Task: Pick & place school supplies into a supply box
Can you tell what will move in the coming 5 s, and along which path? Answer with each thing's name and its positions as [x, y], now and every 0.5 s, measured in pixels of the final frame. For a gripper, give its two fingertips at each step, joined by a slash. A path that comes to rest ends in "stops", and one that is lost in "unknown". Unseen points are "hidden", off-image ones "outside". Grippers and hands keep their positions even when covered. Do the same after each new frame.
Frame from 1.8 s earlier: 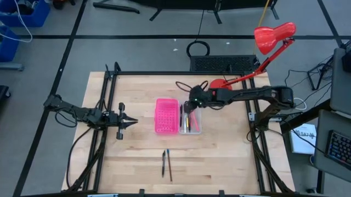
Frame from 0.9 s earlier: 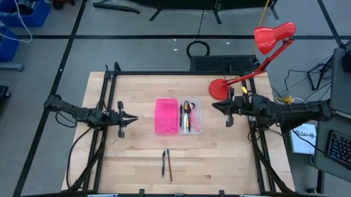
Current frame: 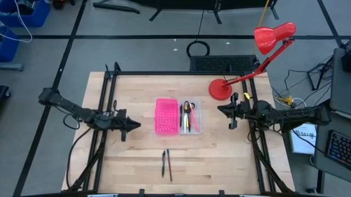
black pen: [163, 163] [163, 163] [163, 163] hidden hidden hidden hidden [167, 156] [177, 140] [187, 116] [187, 116]
robot's left gripper: [141, 124]/[141, 126] [152, 135]/[152, 136] [162, 161]/[163, 162] [166, 167]/[167, 168] [158, 166]/[166, 169] [158, 166]/[163, 168] [161, 166]/[162, 166] [164, 158]/[165, 159] [180, 140]/[181, 140] [190, 115]/[191, 115] [186, 117]/[187, 117]
robot's right gripper: [217, 107]/[217, 107] [218, 112]/[218, 112] [217, 113]/[217, 113] [216, 115]/[216, 115] stops

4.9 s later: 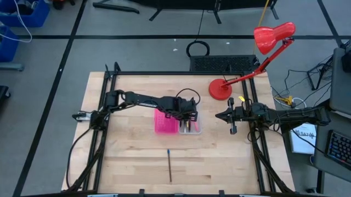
robot's left gripper: [186, 117]/[187, 117] [185, 119]/[188, 120] [179, 96]/[183, 99] [150, 95]/[150, 95] [140, 108]/[140, 108] [134, 125]/[134, 125] [139, 127]/[139, 127] [139, 126]/[139, 126] [141, 119]/[141, 119] [141, 116]/[141, 117] [141, 112]/[141, 113]
robot's right gripper: [215, 116]/[215, 116] [215, 116]/[215, 116] [215, 116]/[215, 116] [215, 113]/[215, 113] [215, 114]/[215, 114] [215, 112]/[215, 112] [215, 112]/[215, 112] [218, 101]/[218, 101] [203, 108]/[203, 108] [169, 128]/[169, 128] [169, 147]/[170, 147]

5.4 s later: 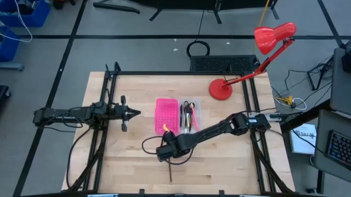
brown pencil with blue eraser: [169, 165] [169, 165] [169, 165] [175, 163] [180, 147] [186, 131] [191, 115] stops
robot's right gripper: [167, 152]/[173, 149] [164, 154]/[171, 151] [172, 154]/[175, 152] [171, 152]/[171, 152] [170, 122]/[170, 122] [183, 101]/[183, 101] [187, 105]/[187, 105] [182, 107]/[188, 106] [184, 103]/[189, 99] [189, 113]/[189, 111] [213, 107]/[213, 107]

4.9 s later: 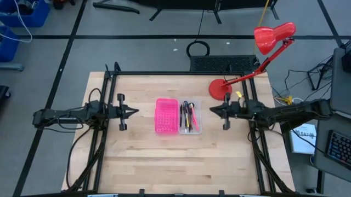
robot's left gripper: [139, 111]/[139, 111] [140, 107]/[140, 107] [135, 105]/[135, 105] [137, 108]/[137, 108] stops
robot's right gripper: [209, 107]/[209, 107] [220, 105]/[220, 105] [224, 105]/[224, 105] [221, 106]/[221, 106] stops

